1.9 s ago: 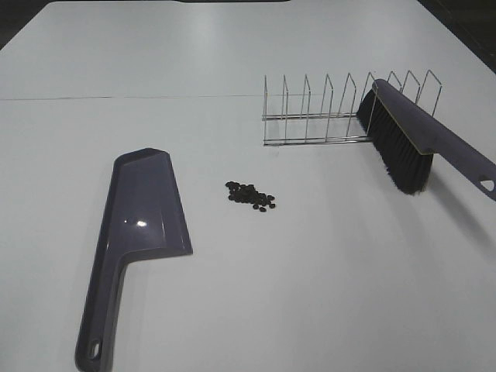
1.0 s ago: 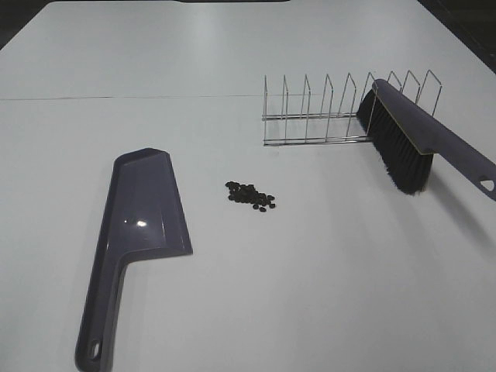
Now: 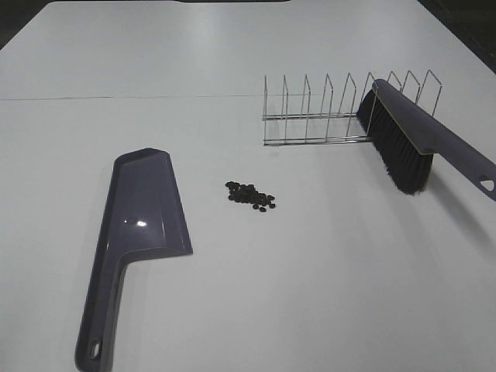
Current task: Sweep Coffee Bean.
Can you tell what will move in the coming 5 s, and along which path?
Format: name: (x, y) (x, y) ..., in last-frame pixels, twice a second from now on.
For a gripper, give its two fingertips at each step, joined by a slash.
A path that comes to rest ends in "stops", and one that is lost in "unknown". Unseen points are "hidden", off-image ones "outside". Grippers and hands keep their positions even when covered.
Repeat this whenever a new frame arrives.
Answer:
left gripper: outside outside outside outside outside outside outside (8, 249)/(74, 241) (63, 273)/(125, 269) (98, 287)/(137, 285) (89, 281)/(119, 285)

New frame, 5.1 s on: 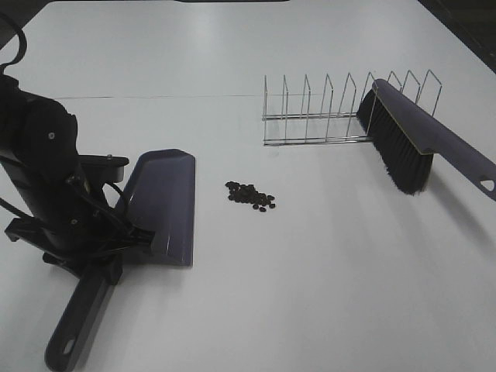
gray-purple dustpan: (135, 242) (128, 236) (127, 235) (127, 235) (127, 235) (127, 235) (127, 235) (124, 237) (117, 235) (113, 216) (124, 206)
hand brush with black bristles: (418, 138) (418, 138) (418, 138) (418, 138) (418, 138) (418, 138) (418, 138) (421, 136) (436, 128) (460, 145) (432, 167)
left gripper: (84, 279)/(114, 284) (70, 267)/(98, 275) (67, 264)/(95, 274) (67, 265)/(96, 274) (67, 265)/(96, 274) (67, 265)/(96, 274) (67, 265)/(96, 274) (64, 266)/(92, 277) (55, 263)/(82, 274) (51, 239)/(78, 252) (64, 225)/(88, 239)
right gripper: outside outside outside (464, 60)/(494, 54) (429, 76)/(480, 70) (401, 105)/(445, 98) (388, 133)/(430, 123) (400, 133)/(422, 124) (417, 128)/(439, 119) (445, 142)/(470, 133) (412, 167)/(437, 158)

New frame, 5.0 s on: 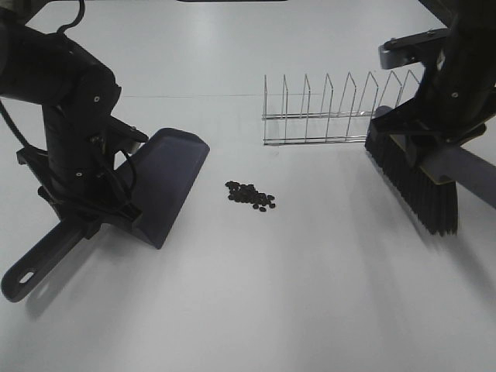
gray-purple dustpan: (124, 206) (143, 222) (147, 226) (148, 227) (149, 228) (149, 228) (149, 228) (144, 221) (125, 212) (108, 209) (115, 202)
hand brush with black bristles: (432, 167) (384, 193) (329, 201) (273, 205) (227, 205) (209, 191) (214, 165) (253, 112) (317, 85) (378, 110) (435, 152)
pile of dark coffee beans: (250, 196) (250, 196) (245, 196) (240, 196) (202, 195) (161, 202) (155, 206) (148, 203) (126, 199) (109, 199) (115, 192)
left gripper: (64, 225)/(88, 239) (82, 243)/(106, 257) (87, 248)/(111, 262) (89, 249)/(113, 265) (89, 250)/(114, 266) (89, 250)/(114, 266) (90, 251)/(115, 267) (86, 249)/(113, 262) (69, 244)/(98, 252) (55, 244)/(85, 249) (64, 239)/(94, 243)
right gripper: (412, 167)/(437, 158) (352, 185)/(375, 175) (299, 189)/(324, 181) (249, 190)/(275, 185) (203, 188)/(229, 183) (189, 179)/(215, 172) (194, 155)/(220, 146) (226, 105)/(253, 95) (277, 76)/(306, 64) (341, 105)/(370, 94) (411, 155)/(439, 144)

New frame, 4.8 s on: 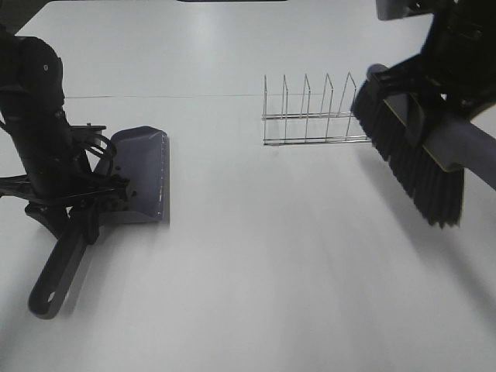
gray-purple dustpan: (113, 204) (119, 200) (119, 200) (119, 200) (120, 200) (123, 199) (125, 199) (126, 200) (128, 201) (132, 198) (138, 191)
hand brush with black bristles: (439, 144) (430, 164) (426, 157) (424, 152) (426, 157) (426, 161) (423, 159) (413, 140) (405, 132) (401, 131) (400, 130)
pile of dark coffee beans: (113, 193) (118, 189) (118, 189) (119, 189) (119, 189) (122, 189) (123, 188) (124, 189) (125, 190) (127, 188) (131, 183)
left gripper: (61, 240)/(91, 244) (67, 237)/(97, 241) (67, 237)/(98, 241) (67, 237)/(98, 241) (68, 237)/(99, 241) (72, 237)/(103, 240) (76, 236)/(107, 239) (77, 237)/(108, 239) (78, 238)/(110, 240) (84, 236)/(115, 237) (93, 230)/(123, 231)
right gripper: (415, 148)/(443, 137) (407, 165)/(433, 155) (402, 153)/(427, 144) (401, 145)/(425, 137) (403, 149)/(426, 142) (404, 157)/(427, 148) (402, 156)/(425, 146) (393, 134)/(415, 126) (369, 120)/(410, 114) (379, 113)/(431, 108) (420, 106)/(467, 102)

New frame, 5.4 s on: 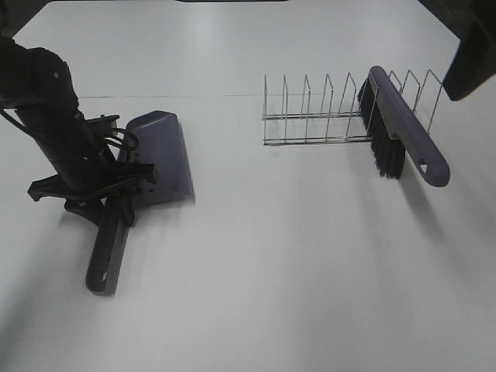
left gripper: (100, 226)/(130, 226) (90, 226)/(143, 221) (54, 249)/(127, 248) (23, 229)/(94, 233) (0, 174)/(63, 178) outside outside outside outside outside outside

